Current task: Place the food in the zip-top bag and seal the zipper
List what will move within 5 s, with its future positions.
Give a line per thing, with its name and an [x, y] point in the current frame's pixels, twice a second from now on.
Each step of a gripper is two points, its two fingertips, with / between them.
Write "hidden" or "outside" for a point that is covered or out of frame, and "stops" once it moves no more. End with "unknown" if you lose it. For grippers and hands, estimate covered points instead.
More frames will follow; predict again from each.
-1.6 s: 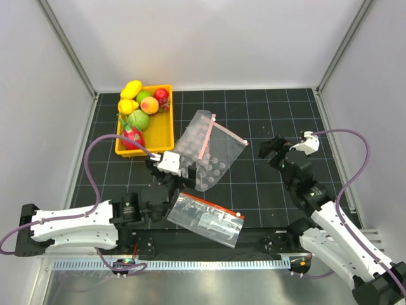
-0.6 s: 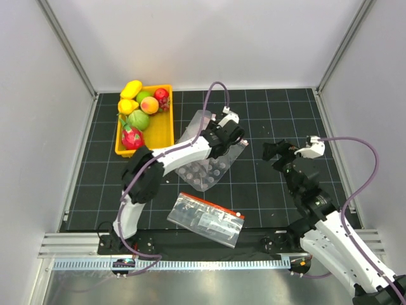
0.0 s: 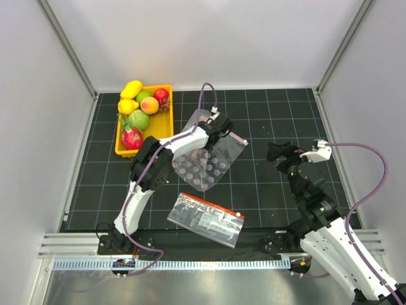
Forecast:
polka-dot zip bag with pink zipper: [195, 146] [193, 147] [192, 148] [193, 150] [209, 154] [221, 158] [223, 163] [223, 171] [222, 175] [221, 178] [223, 183]
polka-dot zip bag with pink zipper: [211, 153] [210, 154] [209, 154] [208, 156] [207, 157] [206, 157] [205, 157] stops
robot's left gripper: [198, 143]/[202, 145] [195, 144]/[203, 147] [196, 148]/[196, 148] [201, 143]/[201, 143] [216, 156]/[216, 156] [224, 159]/[224, 159] [211, 164]/[211, 164] [202, 171]/[202, 171] [203, 182]/[203, 182] [194, 179]/[194, 179] [195, 186]/[195, 186]
robot's right gripper: [270, 144]/[286, 152] [269, 144]/[286, 153] [269, 144]/[285, 153] [259, 146]/[275, 152] [251, 146]/[266, 150] [257, 144]/[273, 152] [262, 144]/[278, 150] [253, 153]/[266, 149] [247, 163]/[261, 150] [245, 167]/[256, 152] [243, 169]/[247, 162]

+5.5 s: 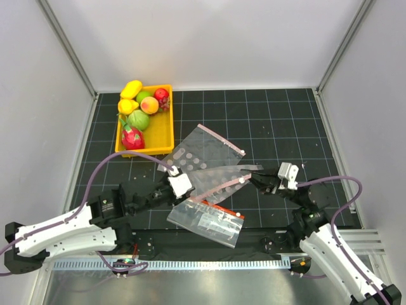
polka-dot zip bag with pink zipper: [218, 182] [224, 182] [232, 179] [223, 183] [226, 185] [228, 188] [230, 188] [233, 189] [234, 188] [235, 189] [239, 193]
robot's left gripper: [190, 177]/[195, 188] [213, 170]/[218, 188] [229, 174]/[231, 184] [220, 172]/[220, 172] [218, 174]/[218, 174] [217, 178]/[217, 178] [219, 184]/[219, 184] [220, 186]/[220, 186] [220, 187]/[221, 195] [225, 187]/[226, 196] [225, 185]/[226, 195]
robot's right gripper: [240, 170]/[240, 170] [236, 166]/[236, 166] [237, 163]/[237, 163] [235, 175]/[237, 168] [233, 184]/[236, 168] [233, 184]/[236, 168] [233, 187]/[236, 170] [233, 187]/[235, 176] [233, 183]/[233, 183] [232, 185]/[232, 185] [231, 187]/[231, 187]

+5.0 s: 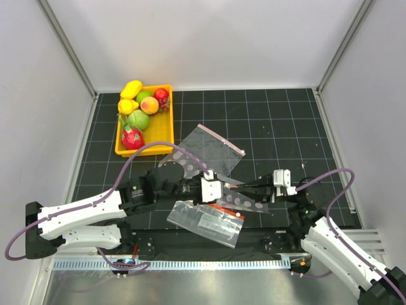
polka-dot zip bag with pink zipper: [240, 194] [240, 193] [240, 195] [238, 194] [239, 190] [243, 187] [248, 183] [253, 181] [251, 176] [245, 173] [230, 179]
robot's left gripper: [225, 185]/[226, 195] [224, 179]/[226, 194] [227, 188]/[227, 188] [225, 190]/[225, 191] [225, 192]/[225, 193] [225, 185]/[225, 186] [222, 181]/[223, 182] [218, 176]/[218, 177] [206, 166]/[216, 184] [187, 151]/[209, 165] [177, 145]/[200, 152]
robot's right gripper: [231, 187]/[231, 187] [230, 188]/[230, 188] [229, 189]/[229, 189] [226, 190]/[226, 190] [223, 191]/[223, 191] [231, 183]/[231, 183] [255, 162]/[255, 162] [284, 152]/[284, 152] [275, 151]/[275, 151] [244, 144]/[244, 144] [232, 155]/[232, 155]

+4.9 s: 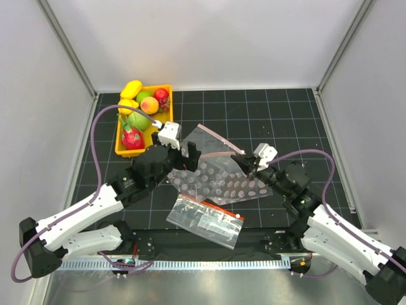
polka-dot zip bag with pink zipper: [230, 178] [227, 185] [228, 190] [224, 190] [221, 189] [221, 189] [221, 189] [226, 192] [222, 190] [228, 192] [217, 182]
robot's left gripper: [177, 144]/[200, 151] [183, 148]/[202, 160] [193, 160]/[202, 175] [202, 170]/[207, 187] [209, 179]/[211, 193] [207, 178]/[210, 189] [210, 180]/[212, 190] [211, 182]/[213, 191] [216, 185]/[217, 191] [214, 183]/[214, 183] [208, 166]/[208, 166]
robot's right gripper: [232, 155]/[232, 155] [231, 163]/[231, 163] [226, 175]/[226, 175] [224, 183]/[224, 183] [223, 187]/[223, 187] [223, 188]/[223, 188] [223, 189]/[223, 189] [223, 189]/[223, 189] [224, 189]/[224, 189] [228, 184]/[228, 184] [228, 176]/[230, 170]

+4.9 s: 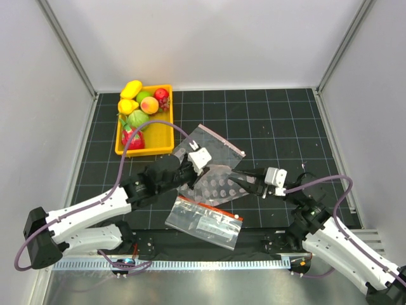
polka-dot zip bag with pink zipper: [218, 184] [209, 161] [209, 156] [200, 153] [200, 155] [203, 157] [210, 160] [216, 161] [228, 154] [234, 152] [236, 152]
robot's left gripper: [209, 169]/[209, 169] [196, 155]/[196, 155] [198, 152]/[198, 152] [194, 149]/[194, 149] [196, 150]/[196, 150] [200, 153]/[200, 153] [207, 157]/[207, 157] [210, 159]/[210, 159] [225, 148]/[225, 148] [205, 158]/[205, 158] [201, 161]/[201, 161]
robot's right gripper: [229, 176]/[231, 170] [226, 167]/[235, 153] [217, 151]/[223, 148] [198, 170]/[204, 166] [199, 167]/[204, 164] [204, 163]/[206, 162] [212, 157]/[219, 154] [220, 155]/[221, 155] [241, 135]/[242, 135] [233, 147]/[235, 146] [231, 152]/[238, 148]

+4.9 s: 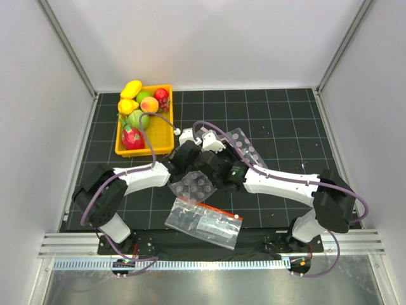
polka-dot zip bag with pink zipper: [236, 152] [238, 152] [237, 156] [238, 156] [242, 155] [243, 154] [237, 161] [235, 163] [234, 161] [238, 154] [254, 149]
robot's left gripper: [201, 160]/[201, 160] [205, 158]/[205, 158] [206, 158]/[206, 158] [203, 157]/[209, 157] [204, 154]/[212, 155] [205, 159]/[205, 159] [207, 158]/[207, 158] [209, 156]/[209, 156] [207, 154]/[207, 154] [205, 152]/[205, 152] [210, 156]/[210, 156]
robot's right gripper: [230, 152]/[236, 149] [244, 144]/[247, 143] [240, 148]/[240, 148] [236, 151]/[236, 151] [227, 153]/[227, 153] [236, 148]/[236, 148] [237, 149]/[242, 148] [221, 157]/[237, 152] [210, 164]/[224, 158] [219, 161]/[224, 160] [251, 141]/[251, 141]

